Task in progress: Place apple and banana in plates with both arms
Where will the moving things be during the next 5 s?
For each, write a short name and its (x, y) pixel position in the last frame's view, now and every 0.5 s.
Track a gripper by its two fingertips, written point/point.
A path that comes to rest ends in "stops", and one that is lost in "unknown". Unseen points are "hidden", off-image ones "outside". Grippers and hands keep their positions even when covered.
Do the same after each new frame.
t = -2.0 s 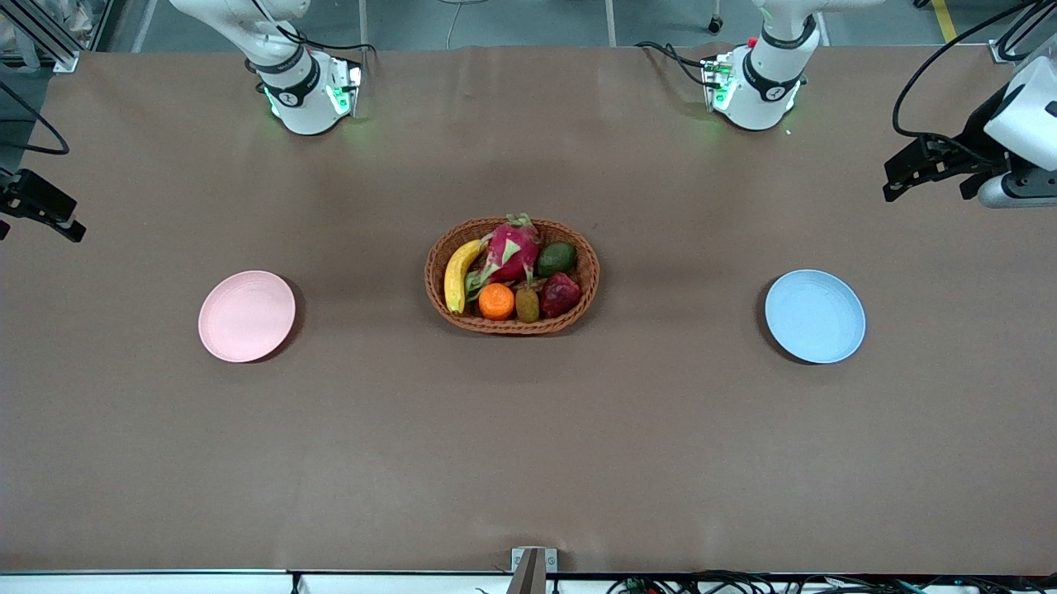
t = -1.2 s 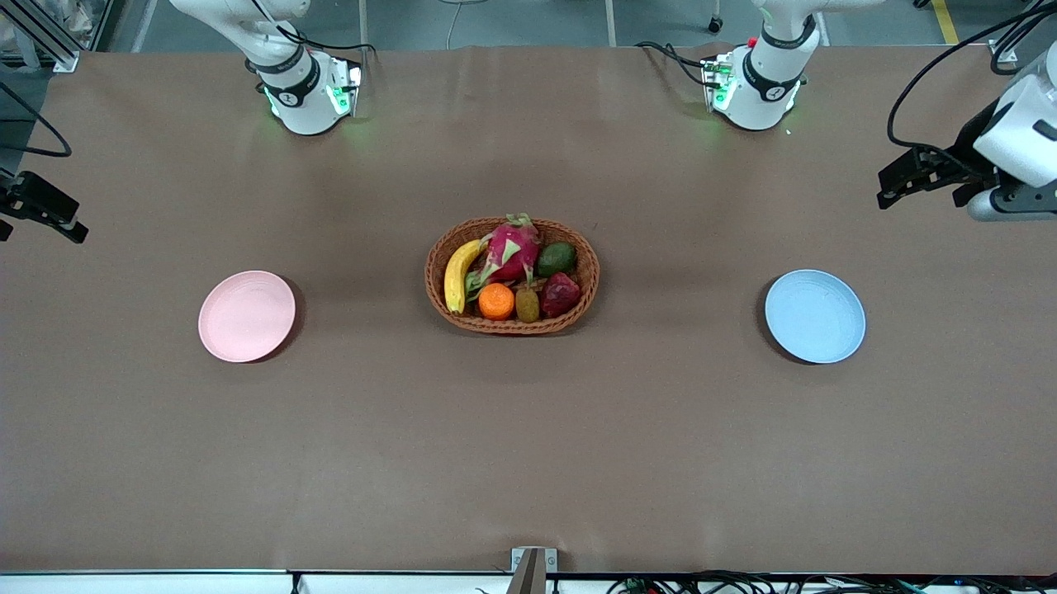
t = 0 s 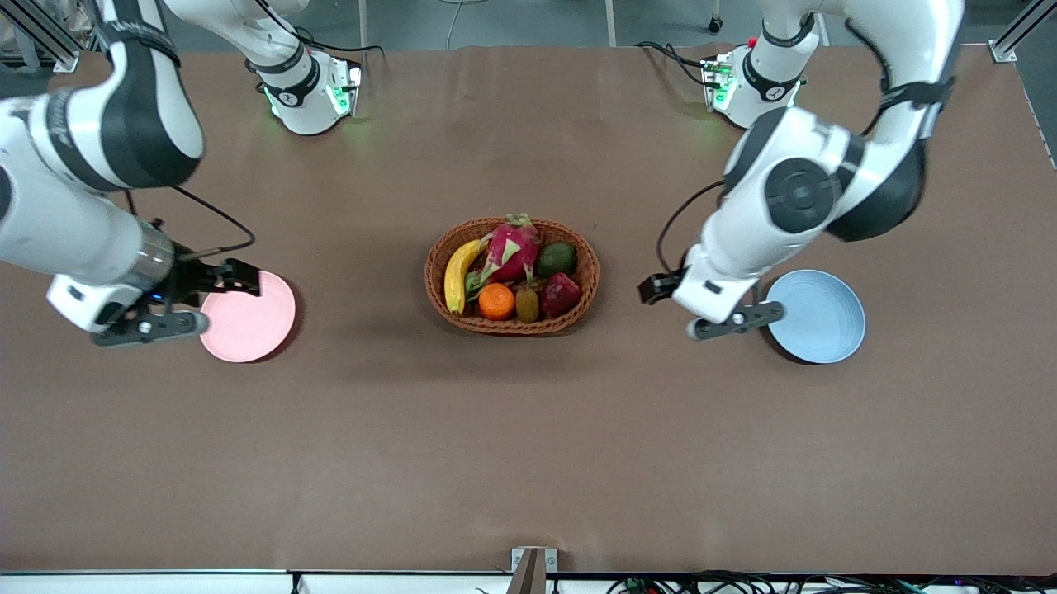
dark red apple: (560, 295) (560, 295) (560, 295) hidden hidden hidden hidden hidden (762, 314) (803, 315) (818, 314)
robot's left gripper: (654, 300)/(706, 288) (574, 302)/(612, 275) (551, 305)/(580, 273) (546, 308)/(572, 275) (546, 307)/(567, 280) (551, 304)/(571, 279) (572, 294)/(594, 267) (666, 321)/(692, 295) (763, 324)/(793, 301) (799, 325)/(829, 307) (810, 320)/(838, 306)
robot's right gripper: (198, 300)/(254, 291) (314, 308)/(361, 293) (384, 309)/(419, 295) (416, 307)/(448, 292) (432, 306)/(462, 292) (440, 304)/(466, 291) (442, 307)/(467, 293) (443, 306)/(467, 293) (445, 306)/(467, 292) (444, 308)/(465, 294) (446, 309)/(460, 299)

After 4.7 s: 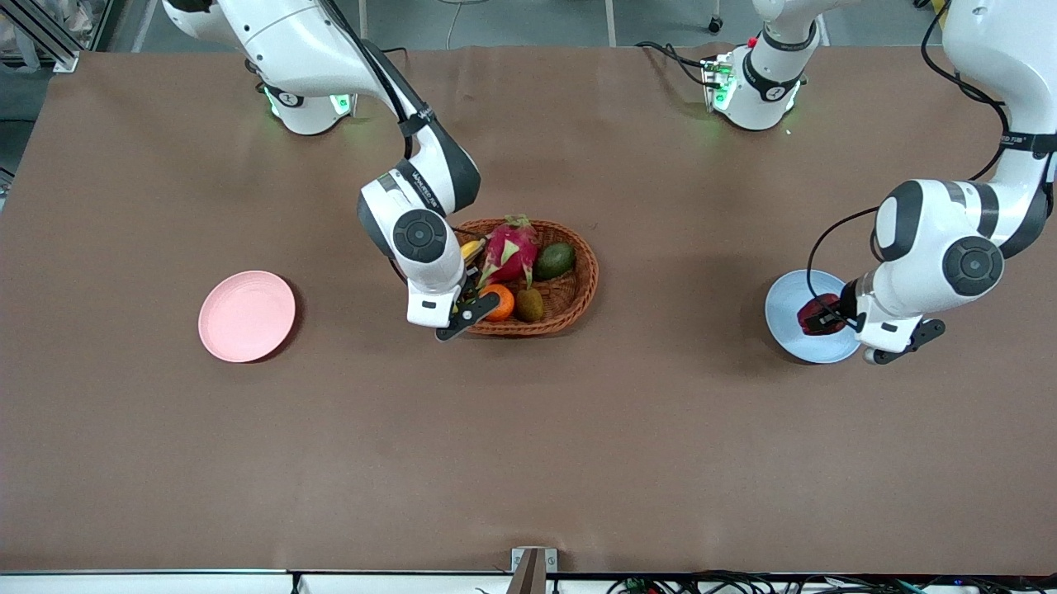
yellow banana: (459, 272) (458, 271) (456, 269) (416, 266) (347, 268) (270, 279) (228, 286) (237, 303) (244, 318) stops
robot's left gripper: (812, 322)/(841, 306) (804, 319)/(832, 305) (803, 322)/(830, 308) (818, 331)/(857, 312) (866, 322)/(915, 300) (926, 279)/(991, 259) (935, 241)/(1009, 229) (936, 204)/(1007, 198) (919, 194)/(990, 190) (914, 196)/(984, 192) (909, 199)/(978, 196)
robot's right gripper: (444, 309)/(462, 296) (446, 310)/(460, 300) (446, 312)/(459, 302) (411, 305)/(426, 296) (320, 314)/(338, 307) (228, 321)/(246, 315) (199, 328)/(215, 322) (203, 345)/(219, 339) (210, 353)/(230, 346) (174, 359)/(222, 342) (91, 325)/(154, 315)

